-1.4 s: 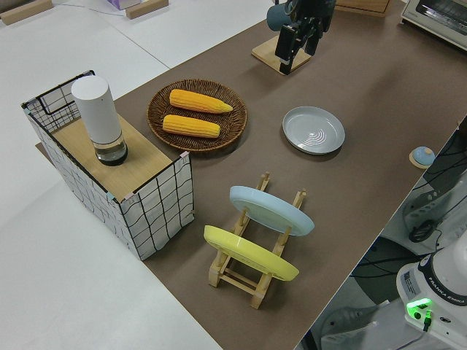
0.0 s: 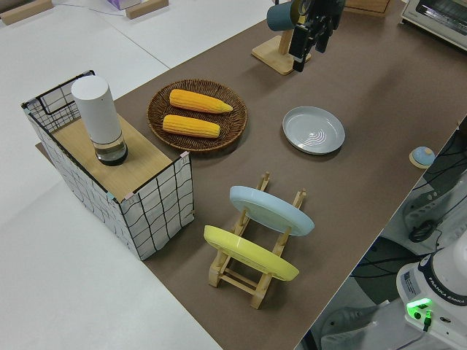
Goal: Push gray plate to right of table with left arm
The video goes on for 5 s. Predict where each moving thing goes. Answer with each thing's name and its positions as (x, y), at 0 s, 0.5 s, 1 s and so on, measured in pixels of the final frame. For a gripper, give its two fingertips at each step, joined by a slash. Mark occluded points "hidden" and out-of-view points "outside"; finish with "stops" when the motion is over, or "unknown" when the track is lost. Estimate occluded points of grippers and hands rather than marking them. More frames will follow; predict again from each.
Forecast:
gray plate: (314, 131) (314, 131) (314, 131) (314, 131) (314, 131) (314, 131) (314, 130) (314, 130) (314, 130) (333, 119) (354, 105)
robot's left gripper: (318, 54)/(298, 72) (316, 77)/(297, 95) (314, 98)/(297, 116) (314, 117)/(298, 135) (313, 138)/(299, 157) (311, 143)/(297, 162) (309, 144)/(297, 160) (302, 150)/(301, 151) (301, 148)/(301, 149) (321, 137)/(321, 137) (345, 123)/(345, 124)

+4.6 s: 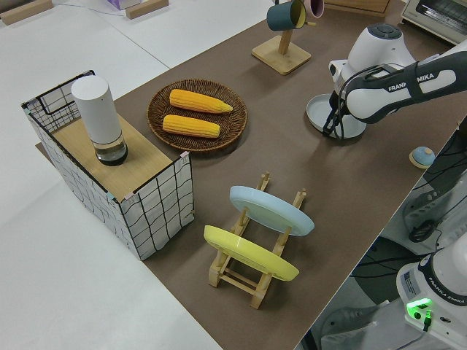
gray plate: (336, 117) (358, 103) (378, 89) (385, 81) (393, 74) stops
robot's left gripper: (326, 134)/(326, 134) (349, 120)/(349, 120) (373, 104)/(373, 104) (386, 92)/(386, 92) (390, 88)/(390, 88) (391, 83)/(388, 92) (393, 76)/(388, 95) (382, 78)/(376, 95) (357, 75)/(346, 91) (339, 78)/(323, 95) (321, 70)/(299, 87)

